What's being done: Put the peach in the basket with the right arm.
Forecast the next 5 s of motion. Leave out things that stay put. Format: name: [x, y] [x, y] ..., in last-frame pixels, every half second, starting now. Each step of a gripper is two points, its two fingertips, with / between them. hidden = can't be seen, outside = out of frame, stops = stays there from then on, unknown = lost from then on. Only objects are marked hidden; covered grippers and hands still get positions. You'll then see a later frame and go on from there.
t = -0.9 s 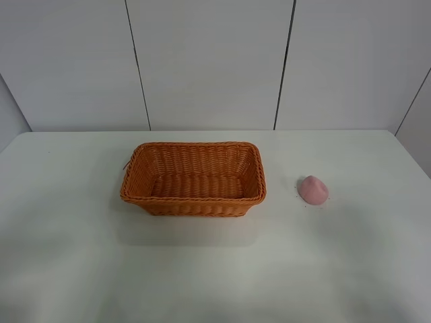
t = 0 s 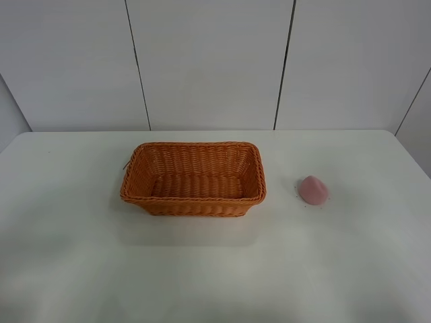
pink peach: [313, 190] [313, 190] [313, 190] [313, 190] [313, 190] [318, 164] [324, 138] [321, 112] [284, 112] [215, 132] [198, 171]
black gripper: outside outside [319, 160]/[361, 158] [302, 174]/[340, 172] [296, 193]/[331, 190] [306, 166]/[333, 163] [315, 139]/[334, 136] [314, 114]/[329, 110] [277, 114]/[292, 110] [208, 133]/[222, 128] [193, 173]/[205, 168]

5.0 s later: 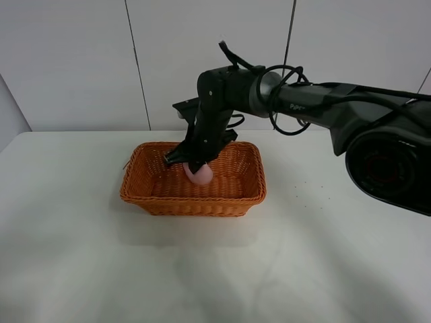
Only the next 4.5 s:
pink peach: [198, 171] [195, 181] stops
black gripper: [193, 173]/[205, 168] [178, 177]/[212, 161] [179, 131]/[219, 115] [244, 101]/[284, 93] [307, 91]/[348, 89] [339, 91]/[386, 90] [383, 148]/[417, 148] [424, 233]/[430, 233] outside outside

